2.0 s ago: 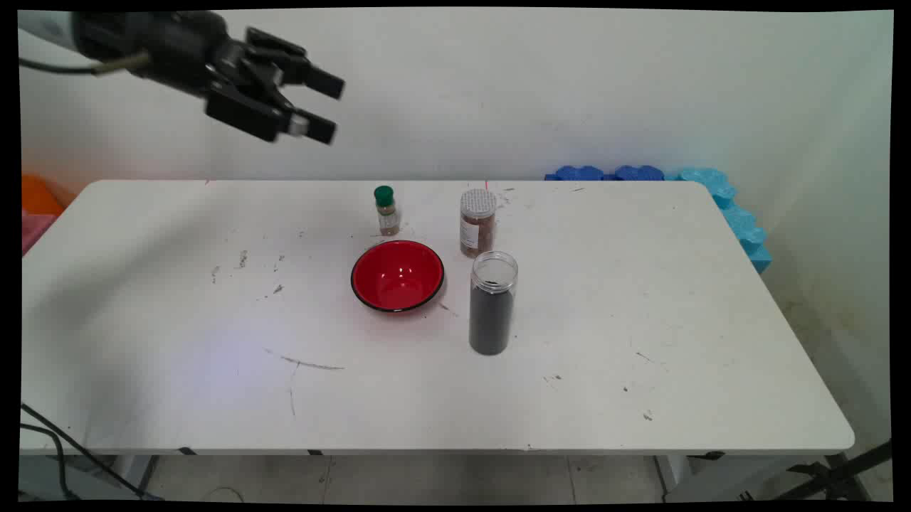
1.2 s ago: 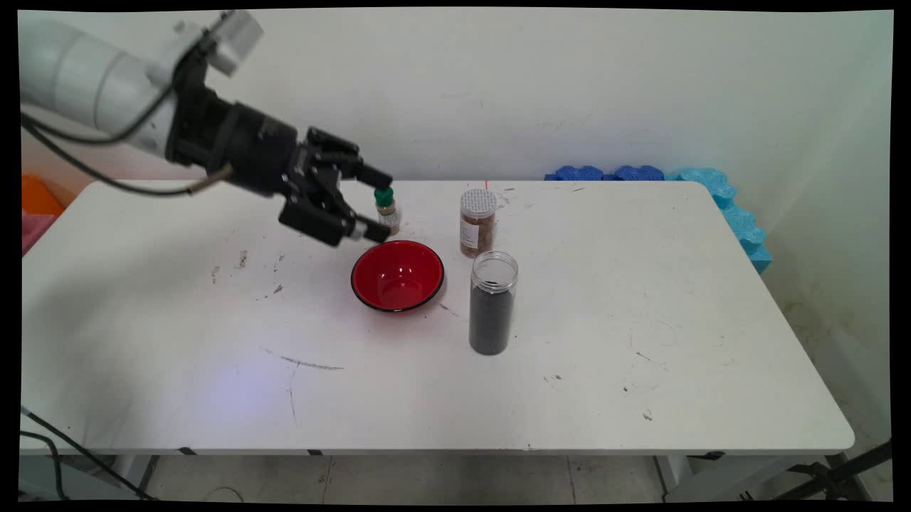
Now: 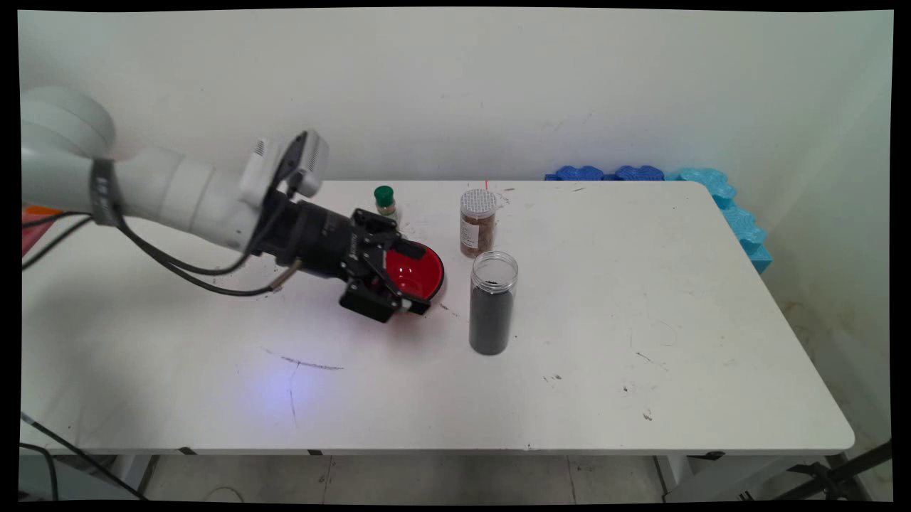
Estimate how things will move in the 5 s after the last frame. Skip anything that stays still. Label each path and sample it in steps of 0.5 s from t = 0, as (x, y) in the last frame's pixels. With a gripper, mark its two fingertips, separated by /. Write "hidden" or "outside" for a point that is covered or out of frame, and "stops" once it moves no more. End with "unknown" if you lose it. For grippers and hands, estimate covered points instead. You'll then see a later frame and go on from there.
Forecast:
clear jar of black granules: (492, 303) (492, 303) (492, 303) (492, 303) (492, 303) (492, 303) (492, 303) (492, 303) (494, 304) (491, 298) (479, 278)
black two-finger gripper: (428, 309)/(424, 252) (458, 313)/(451, 259) (477, 312)/(467, 261) (489, 307)/(479, 259) (496, 304)/(485, 258) (502, 305)/(491, 258) (507, 306)/(495, 260) (512, 302)/(500, 265) (512, 300)/(502, 268) (509, 293)/(500, 262) (496, 272)/(490, 239)

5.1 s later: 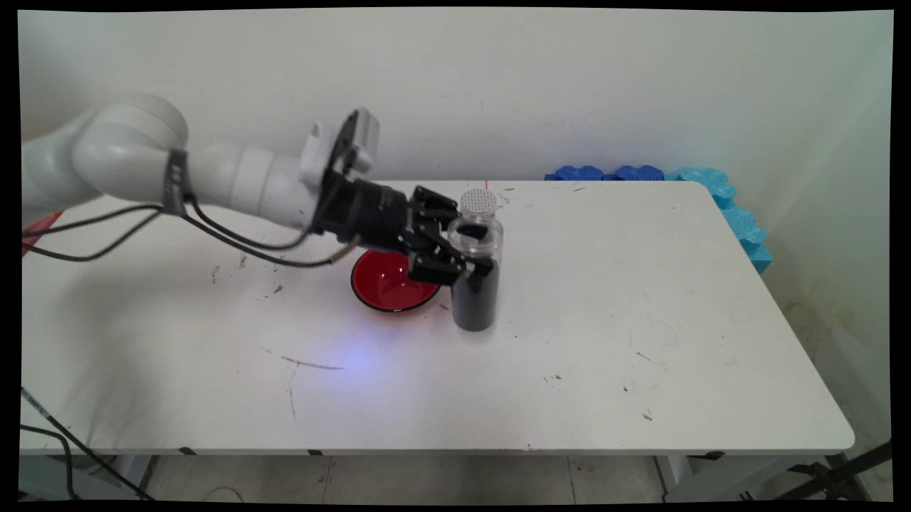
clear jar of black granules: (475, 272) (459, 240) (424, 201) (378, 150) (335, 119) (316, 132) (323, 171) (330, 221) (339, 255) (348, 281) (356, 301)
black two-finger gripper: (492, 266)/(487, 232) (477, 230)/(472, 192) (437, 186)/(434, 146) (381, 129)/(388, 93) (329, 88)/(346, 60) (314, 99)/(331, 74) (327, 141)/(339, 119) (342, 187)/(348, 169) (355, 220)/(357, 207) (366, 245)/(365, 236) (376, 265)/(372, 259)

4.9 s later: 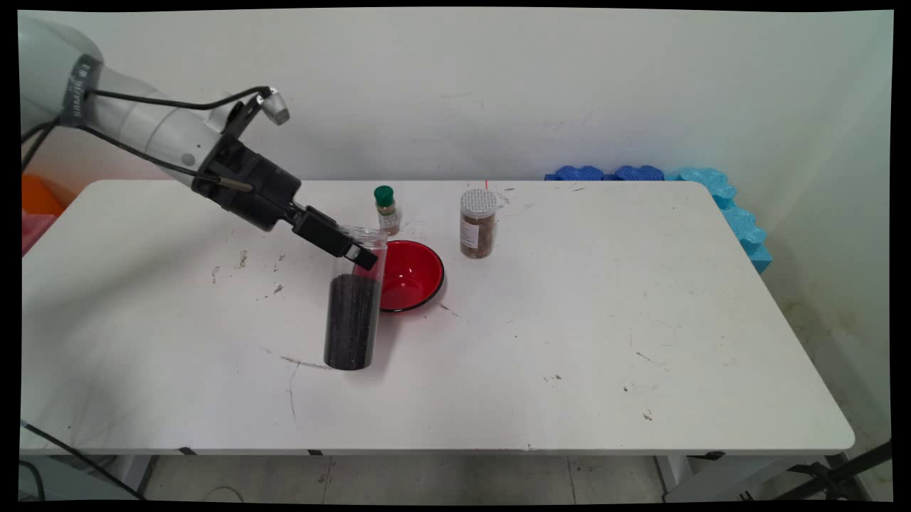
clear jar of black granules: (354, 299) (358, 305) (362, 301) (365, 298) (369, 297) (375, 295) (379, 289) (380, 284) (382, 279) (390, 271) (394, 261)
black two-finger gripper: (374, 263)/(372, 256) (380, 265)/(373, 265) (385, 258)/(375, 265) (388, 252)/(376, 264) (391, 246)/(377, 263) (395, 241)/(378, 263) (397, 237)/(378, 261) (396, 231)/(376, 259) (398, 226)/(376, 256) (403, 219)/(379, 251) (405, 213)/(380, 247)

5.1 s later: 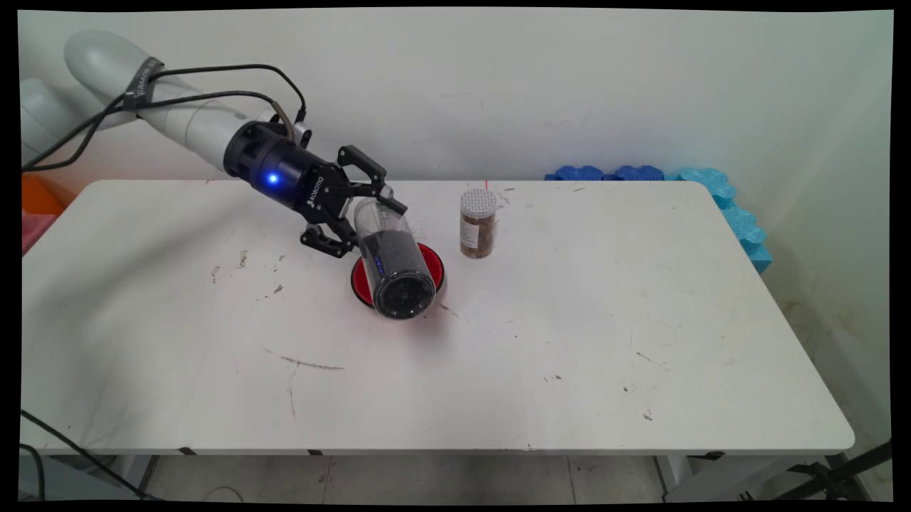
clear jar of black granules: (394, 260) (393, 255) (391, 254) (392, 253) (395, 251) (396, 247) (397, 242) (398, 239) (399, 236) (399, 236) (394, 247)
black two-finger gripper: (406, 212)/(380, 246) (403, 208)/(377, 243) (401, 207)/(376, 242) (403, 204)/(376, 240) (405, 201)/(378, 238) (407, 197)/(379, 235) (407, 193)/(380, 231) (408, 191)/(381, 229) (410, 189)/(383, 228) (411, 189)/(384, 227) (409, 197)/(384, 233)

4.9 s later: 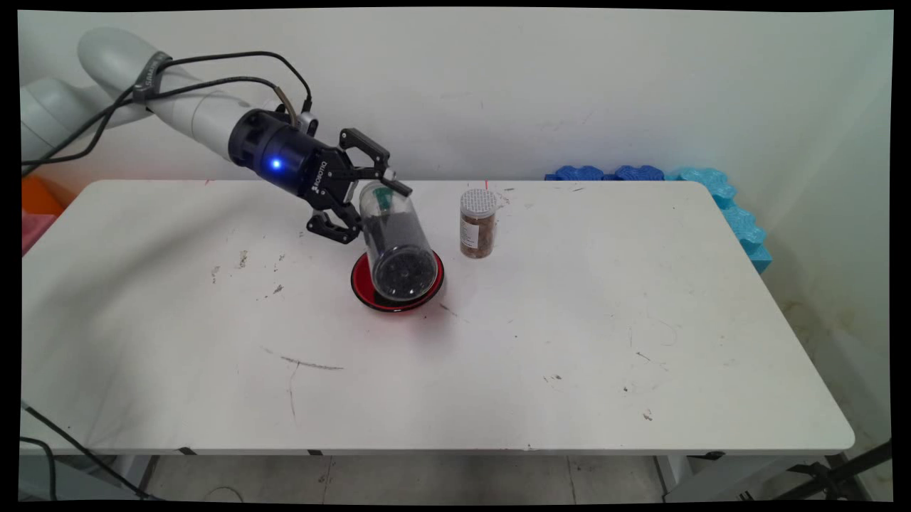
clear jar of black granules: (397, 243) (386, 259) (381, 265) (376, 271) (373, 274) (372, 269) (372, 260) (376, 250) (386, 231) (406, 194) (425, 166)
black two-finger gripper: (410, 193)/(384, 230) (405, 207)/(383, 238) (401, 214)/(382, 239) (397, 222)/(382, 239) (394, 226)/(382, 238) (392, 222)/(382, 233) (391, 215)/(383, 222) (393, 204)/(388, 207) (401, 185)/(398, 185) (418, 150)/(417, 147) (434, 123)/(433, 114)

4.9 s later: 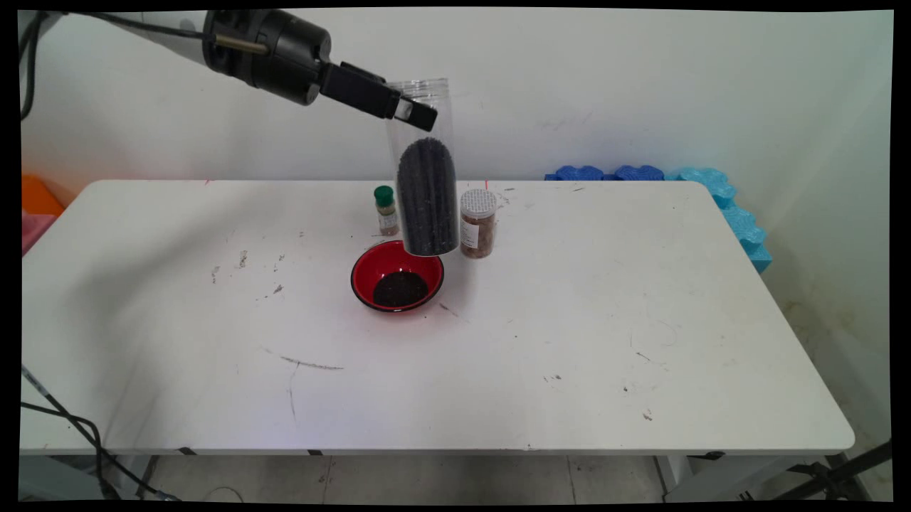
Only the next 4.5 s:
clear jar of black granules: (424, 166) (428, 165) (429, 169) (433, 177) (444, 201) (452, 247) (452, 284) (450, 305) (450, 309) (450, 314)
black two-finger gripper: (434, 121)/(433, 114) (435, 134)/(438, 115) (437, 148)/(440, 118) (443, 163)/(445, 124) (457, 188)/(457, 148) (466, 236)/(464, 198) (465, 278)/(463, 241) (463, 299)/(461, 264) (463, 304)/(460, 270) (463, 310)/(460, 275)

